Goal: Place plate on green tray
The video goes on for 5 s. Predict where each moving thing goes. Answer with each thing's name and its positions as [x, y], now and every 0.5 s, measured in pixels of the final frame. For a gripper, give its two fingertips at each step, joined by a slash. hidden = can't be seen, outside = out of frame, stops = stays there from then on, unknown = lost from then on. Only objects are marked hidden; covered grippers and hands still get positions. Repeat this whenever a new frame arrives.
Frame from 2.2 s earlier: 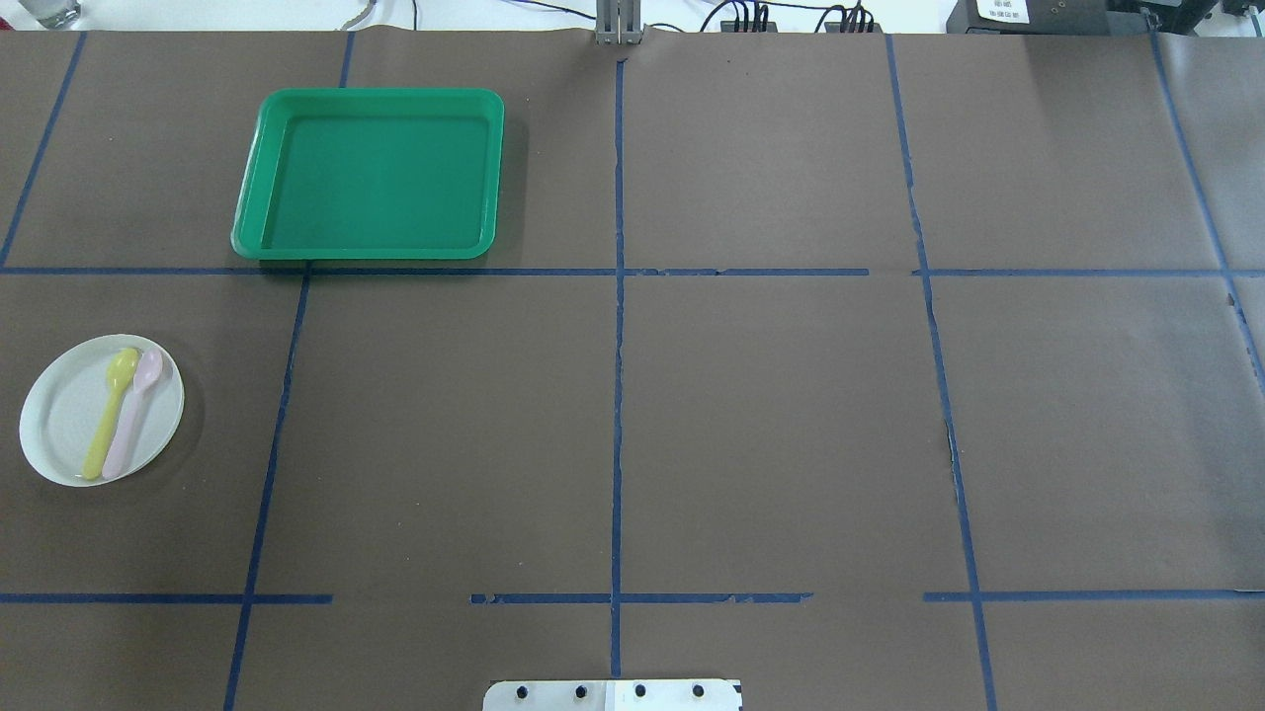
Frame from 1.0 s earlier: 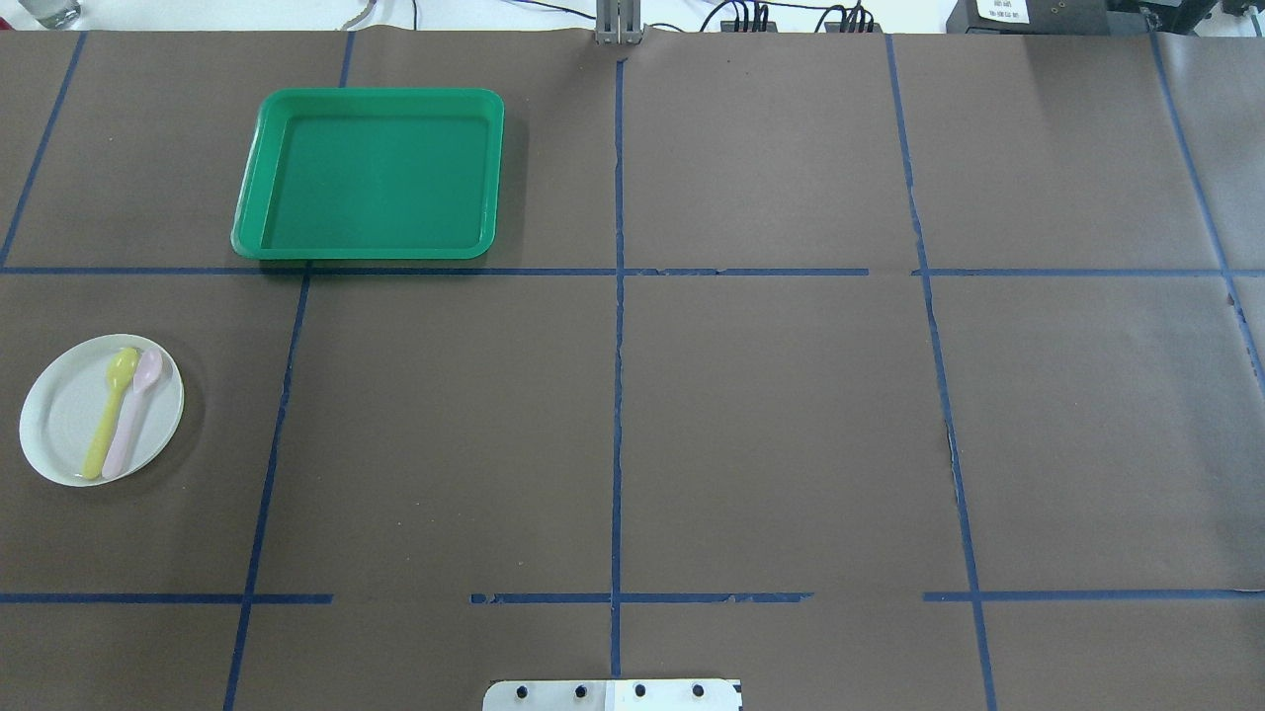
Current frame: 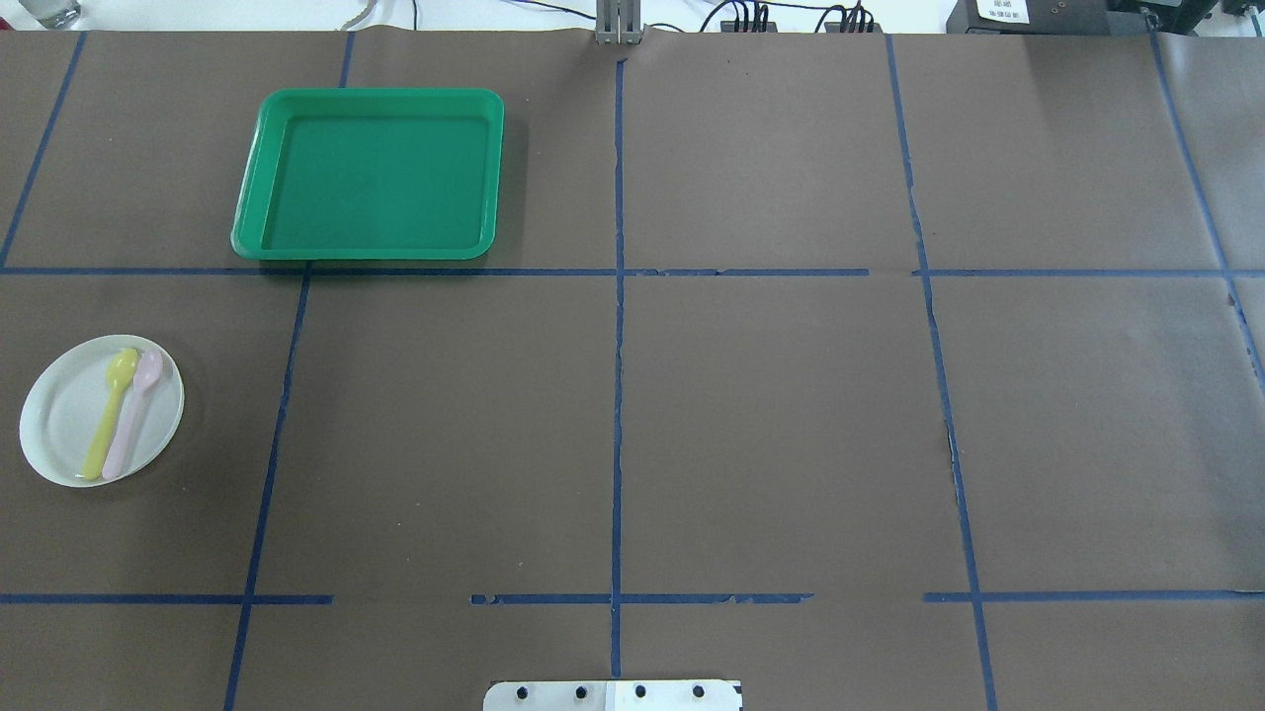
white plate with yellow and pink spoons: [101, 411] [101, 411] [101, 411] [101, 411] [101, 411] [99, 413] [110, 415] [123, 359] [136, 297] [201, 224] [258, 168]
black robot gripper: outside outside [71, 381]/[59, 369] [65, 395]/[51, 385] [57, 412]/[42, 404] [51, 421]/[44, 415] [49, 419]/[45, 417] [55, 365]/[50, 364] [61, 307]/[55, 307] [129, 235]/[123, 236] [190, 182]/[184, 184]

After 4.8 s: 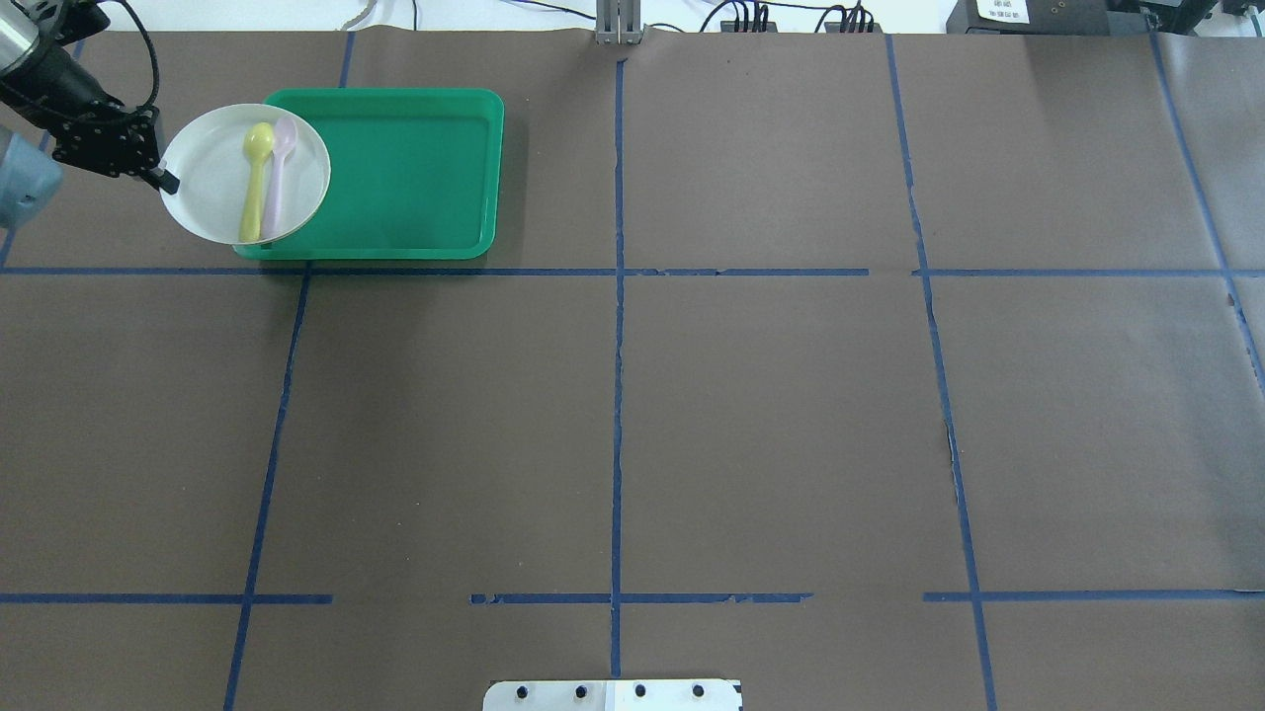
white plate with yellow and pink spoons: [245, 174] [285, 157] [325, 140] [355, 136] [375, 144] [384, 154] stops
black robot gripper: [176, 186]/[170, 188] [220, 175]/[214, 177] [263, 163]/[257, 165] [296, 162]/[290, 165] [318, 169]/[309, 175] [328, 164]/[297, 186] [292, 160]/[251, 183] [201, 155]/[166, 164] [110, 151]/[80, 145] [21, 171]/[7, 159] outside

